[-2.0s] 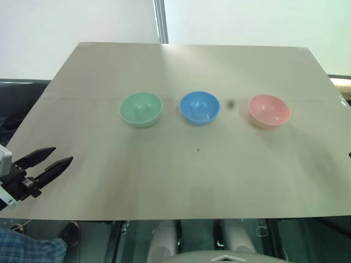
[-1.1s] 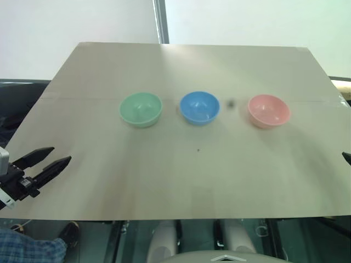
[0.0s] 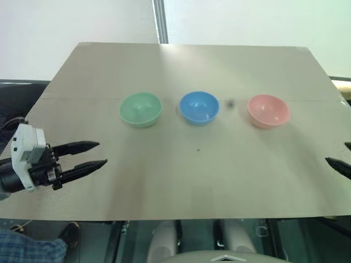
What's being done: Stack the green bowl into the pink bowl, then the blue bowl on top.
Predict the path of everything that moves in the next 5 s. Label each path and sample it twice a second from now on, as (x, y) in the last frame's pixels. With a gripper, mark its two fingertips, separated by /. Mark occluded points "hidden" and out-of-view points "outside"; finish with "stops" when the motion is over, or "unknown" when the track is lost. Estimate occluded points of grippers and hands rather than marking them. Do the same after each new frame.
pink bowl: (269, 111) (269, 111) (265, 110) (274, 108) (217, 128) (218, 142) (215, 144) stops
left gripper: (100, 144)/(108, 160) (103, 139)/(110, 156) (104, 134)/(111, 151) (102, 134)/(109, 151) (101, 134)/(109, 151) (100, 134)/(108, 151) (101, 136)/(108, 153) (96, 132)/(105, 146) (98, 111)/(112, 131) (128, 96)/(135, 120) (139, 104)/(141, 127)
right gripper: (325, 158)/(344, 143) (275, 130)/(292, 109) (263, 128)/(278, 111) (261, 123)/(268, 118) (212, 150)/(217, 142) (211, 164)/(216, 156) (219, 141)/(222, 130) (279, 124)/(281, 115) (294, 122)/(297, 113) (293, 121)/(296, 112) (297, 120)/(300, 109)

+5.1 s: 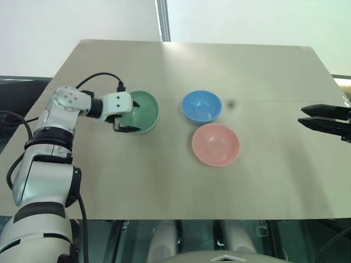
green bowl: (138, 112) (144, 110) (144, 110) (145, 110) (146, 110) (148, 109) (155, 106) (182, 96) (207, 108) (223, 121) (212, 135)
left gripper: (140, 106)/(141, 129) (140, 118)/(141, 120) (160, 104)/(159, 106) (159, 108)/(157, 117) (159, 113)/(154, 132) (158, 118)/(155, 136) (158, 120)/(159, 128) (178, 118)/(178, 124) (199, 132)/(198, 137) (215, 141)/(211, 147) (211, 136)/(201, 149)
right gripper: (298, 119)/(301, 109) (299, 118)/(302, 108) (299, 118)/(302, 107) (299, 118)/(302, 108) (299, 119)/(302, 109) (299, 121)/(302, 110) (299, 121)/(302, 111) (299, 122)/(302, 112) (300, 123)/(304, 113) stops

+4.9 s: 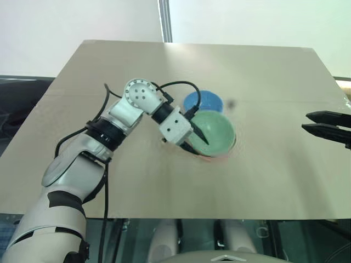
green bowl: (211, 134) (217, 139) (217, 139) (217, 139) (217, 139) (217, 139) (217, 139) (217, 139) (220, 141) stops
blue bowl: (202, 107) (202, 106) (202, 106) (202, 106) (202, 106) (200, 105) (203, 91) (235, 70) (220, 115) (223, 127) (220, 134)
left gripper: (209, 145)/(200, 155) (222, 100)/(208, 128) (178, 102)/(168, 125) (190, 105)/(179, 129) (193, 108)/(183, 130) (193, 116)/(191, 122) (197, 108)/(195, 113) (218, 94)/(218, 100) (204, 130)/(203, 136) (209, 134)/(203, 141) (211, 104)/(202, 119)

